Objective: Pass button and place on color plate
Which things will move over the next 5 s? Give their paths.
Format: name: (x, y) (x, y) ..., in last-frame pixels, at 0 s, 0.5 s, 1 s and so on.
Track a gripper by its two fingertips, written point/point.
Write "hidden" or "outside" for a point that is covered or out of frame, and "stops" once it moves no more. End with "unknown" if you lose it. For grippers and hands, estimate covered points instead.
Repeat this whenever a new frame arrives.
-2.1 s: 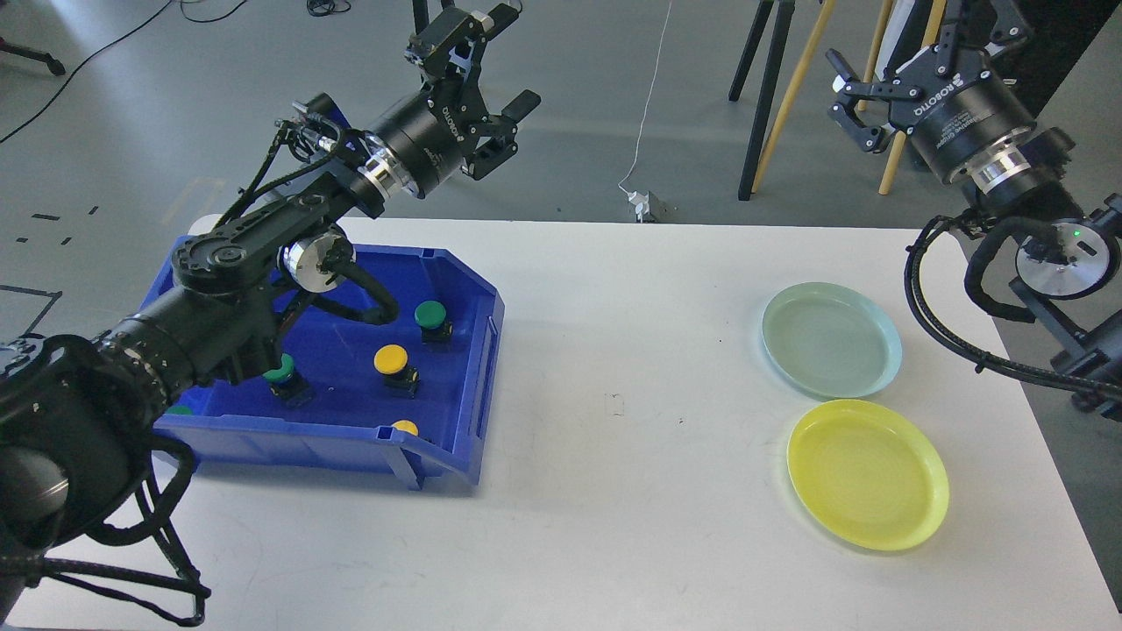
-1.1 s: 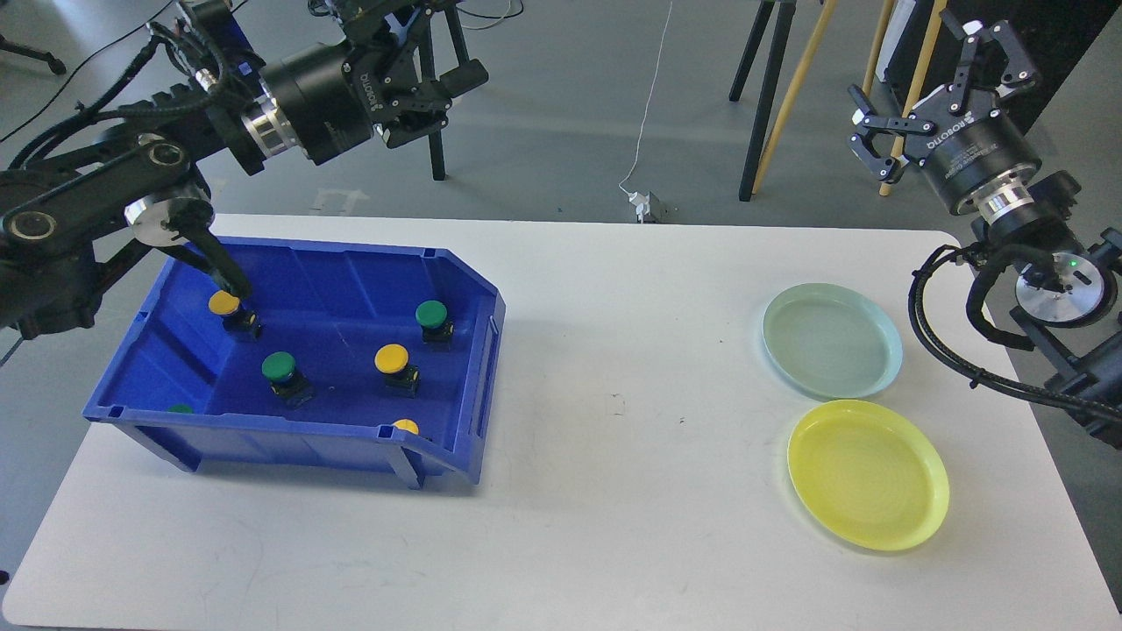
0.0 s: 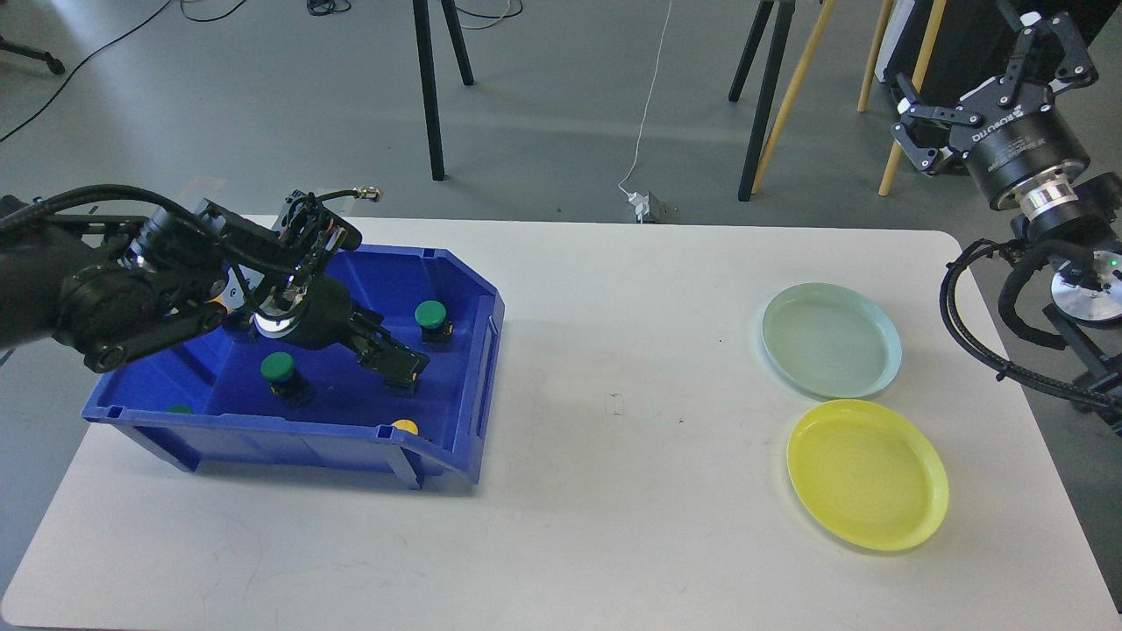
yellow push button: (396, 368) (396, 368) (396, 368) (464, 288) (558, 177) (690, 144) (719, 166) (725, 171) (721, 167) (738, 166) (827, 239)
robot's left gripper: (414, 362)/(369, 324) (414, 375)/(371, 343) (400, 362)/(395, 358) (366, 313)/(365, 312) (455, 164)/(453, 164) (709, 148)/(707, 150) (708, 156)/(706, 159) (705, 155)/(703, 158) (702, 147)/(700, 151) (707, 123)/(685, 166) (556, 67)/(544, 124)
robot's right gripper: outside/(907, 68) (1011, 11)/(916, 78) (1009, 25)/(916, 90) (1009, 27)/(917, 92) (1043, 22)/(946, 88) (992, 49)/(916, 126) (859, 117)/(798, 200) (787, 123)/(731, 206) (727, 156)/(715, 177) (720, 158)/(719, 159) (850, 227)/(850, 228)

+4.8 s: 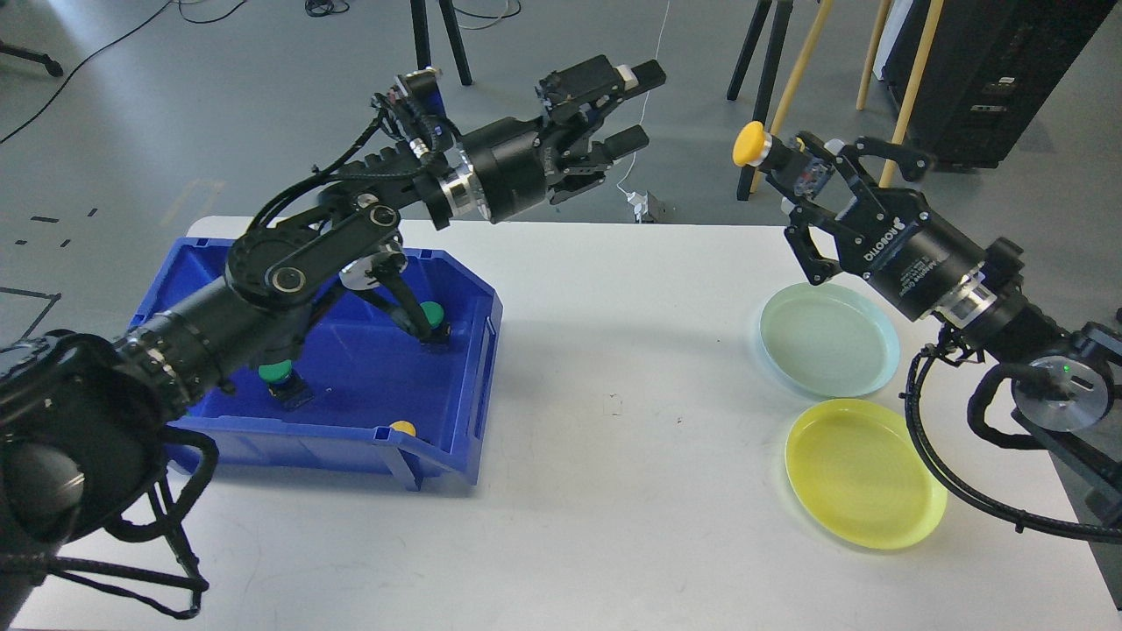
yellow push button: (784, 161) (924, 413) (886, 472) (873, 496) stops
green push button: (284, 377) (284, 377) hidden (284, 377) (284, 377) (290, 371) (368, 308) (658, 106) (710, 133) (711, 141) (703, 145)
robot's left gripper: (655, 87)/(641, 147) (469, 167)/(423, 160) (368, 382)/(331, 333) (293, 382)/(252, 334) (295, 379)/(254, 337) (274, 377)/(273, 376) (322, 310)/(321, 309) (637, 88)/(636, 90) (691, 150)/(690, 152) stops
robot's right gripper: (783, 151)/(783, 152) (926, 405)/(918, 409) (968, 393)/(890, 424) (938, 437)/(859, 463) (942, 449)/(862, 474) (947, 452)/(867, 477) (966, 431)/(883, 456) (920, 154)/(846, 227) (768, 95)/(727, 173) (733, 85)/(705, 144) (721, 123)/(721, 123)

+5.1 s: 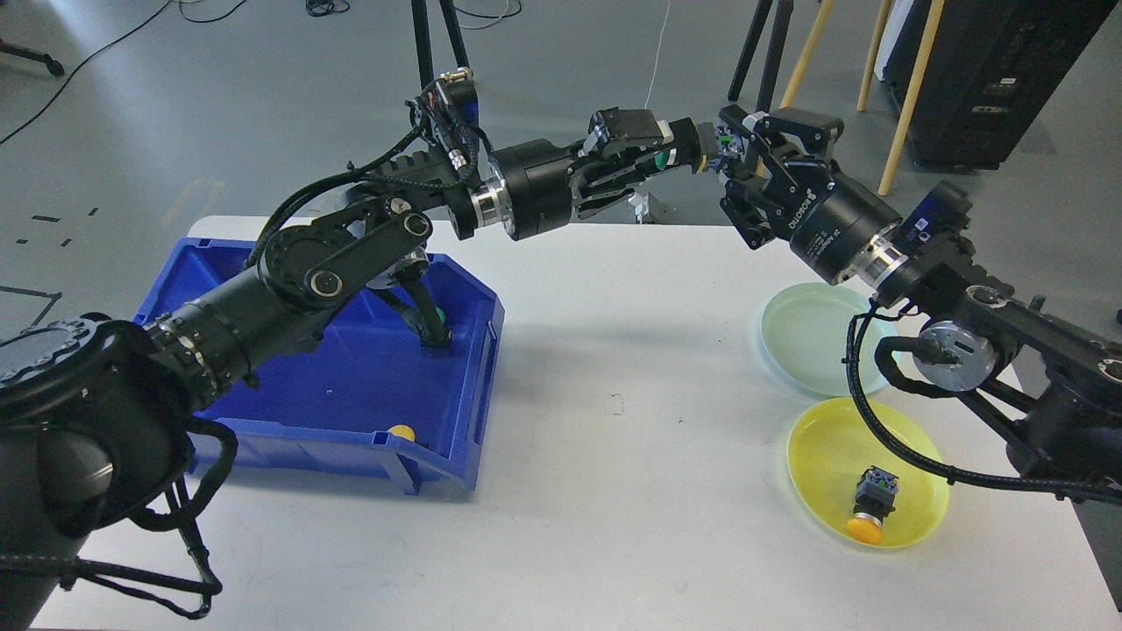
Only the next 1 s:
green push button: (701, 147) (685, 163) (834, 236)
robot's left gripper: (685, 149)/(683, 153) (698, 120)/(671, 171) (606, 50)/(597, 116)
robot's right gripper: (710, 128)/(710, 128) (701, 144)/(701, 144) (861, 249)/(861, 249)

